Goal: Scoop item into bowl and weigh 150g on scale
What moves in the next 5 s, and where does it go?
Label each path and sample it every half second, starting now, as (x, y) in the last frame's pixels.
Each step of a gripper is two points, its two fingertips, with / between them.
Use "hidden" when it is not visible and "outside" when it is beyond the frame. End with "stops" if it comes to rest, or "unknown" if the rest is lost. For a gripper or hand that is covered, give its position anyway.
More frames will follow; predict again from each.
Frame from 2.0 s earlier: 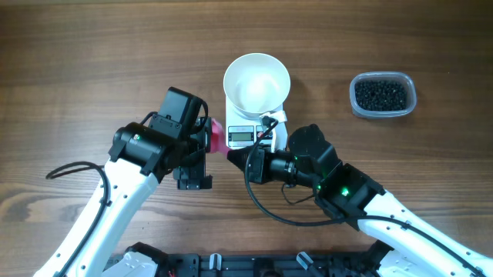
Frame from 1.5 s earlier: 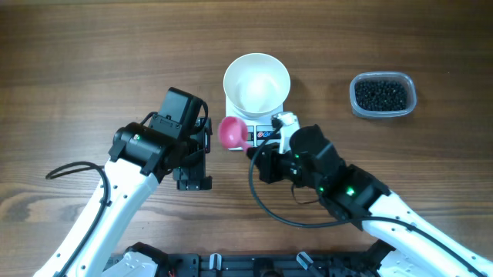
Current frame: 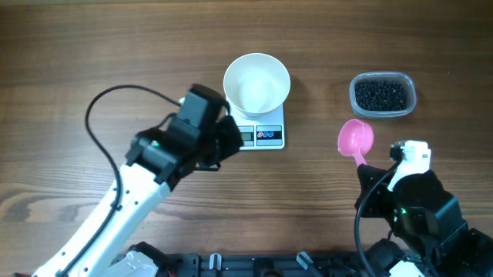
pink measuring scoop: (356, 141) (360, 137) (360, 134) stops
robot's left gripper: (240, 139)/(240, 139) (265, 127)/(265, 127) (264, 131)/(264, 131) stops

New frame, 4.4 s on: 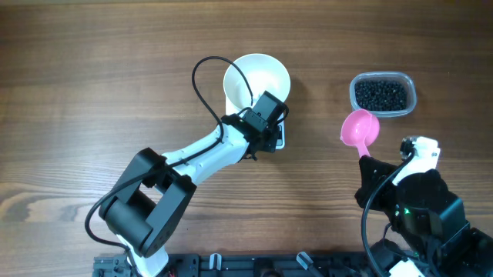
pink measuring scoop: (360, 132) (360, 131) (360, 130) (362, 128) (366, 123) (371, 119) (353, 114) (343, 106) (345, 93) (340, 87) (334, 86)
robot's left gripper: (263, 134)/(263, 134) (262, 133)/(262, 133) (262, 133)/(262, 133) (263, 134)/(263, 134) (264, 134)/(264, 134) (248, 137)/(249, 137) (194, 140)/(238, 152) (158, 137)/(205, 143) (119, 124)/(169, 121) (111, 116)/(158, 103) (161, 109)/(203, 123)
robot's right gripper: (363, 159)/(364, 159) (363, 159)/(364, 159) (363, 157)/(363, 158) (363, 157)/(363, 158) (366, 154)/(367, 154) (370, 147)/(371, 147) (347, 137)/(348, 138) (333, 132)/(334, 132) (328, 122)/(329, 122) (343, 104)/(344, 104) (335, 105)/(336, 105)

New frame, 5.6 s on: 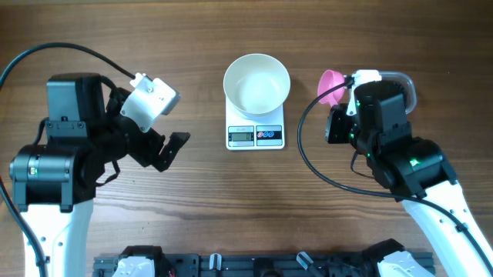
pink measuring scoop: (331, 90) (328, 88) (330, 90) (329, 92) (329, 95) (329, 97) (329, 98) (332, 104) (341, 102) (345, 72) (352, 53)
robot's left gripper: (152, 104)/(187, 136) (152, 104)/(187, 137) (152, 104)/(187, 137) (156, 111)/(186, 150) (164, 118)/(188, 155) stops
robot's right gripper: (335, 109)/(336, 109) (334, 110)/(335, 110) (338, 116)/(339, 116) (337, 117)/(338, 117) (337, 120)/(338, 120) (338, 121)/(338, 121) (338, 121)/(338, 121) (338, 128)/(339, 128) (344, 128)/(345, 128) (353, 103)/(354, 103) (341, 75)/(342, 75)

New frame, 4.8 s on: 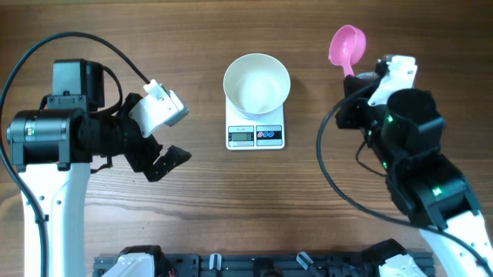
pink measuring scoop: (347, 50) (358, 58) (389, 62) hidden hidden hidden hidden hidden hidden (391, 91) (390, 93)
robot's right gripper: (347, 77)/(348, 77) (358, 83)/(359, 83) (398, 79)/(399, 79) (389, 88)/(390, 88) (393, 99)/(394, 99) (396, 105)/(397, 104) (393, 106)/(393, 105) (381, 110)/(382, 110) (380, 110)/(381, 109) (379, 113)/(380, 114) (383, 114)/(384, 115)

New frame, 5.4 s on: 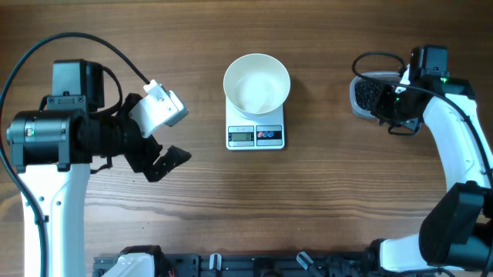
pink measuring scoop: (389, 96) (387, 99) (388, 99) (388, 97) (385, 94) (383, 91) (367, 76) (340, 59) (312, 60) (283, 65) (278, 71)
robot's right gripper: (379, 113)/(379, 114) (379, 113)/(379, 114) (385, 112)/(386, 113) (391, 110)/(392, 111) (390, 108)/(390, 109) (387, 106)/(387, 107) (381, 88)/(381, 89) (355, 78)/(356, 79) (306, 80)/(306, 80) (298, 87)/(298, 87) (288, 95)/(289, 94)

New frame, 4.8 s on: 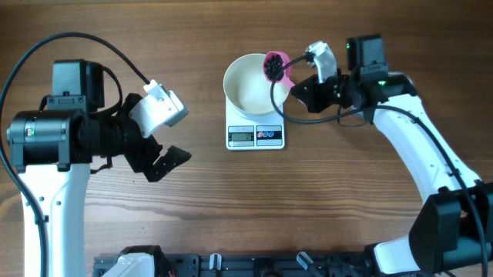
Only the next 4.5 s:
pink measuring scoop: (279, 70) (277, 73) (276, 72) (273, 69) (269, 68) (266, 68) (314, 72) (375, 77) hidden hidden
robot's right gripper: (293, 91)/(293, 91) (288, 96)/(288, 96) (292, 92)/(292, 92) (289, 90)/(289, 90) (287, 88)/(287, 88) (285, 88)/(285, 88) (305, 78)/(306, 78) (386, 101)/(387, 101) (389, 107)/(389, 107) (396, 105)/(397, 104)

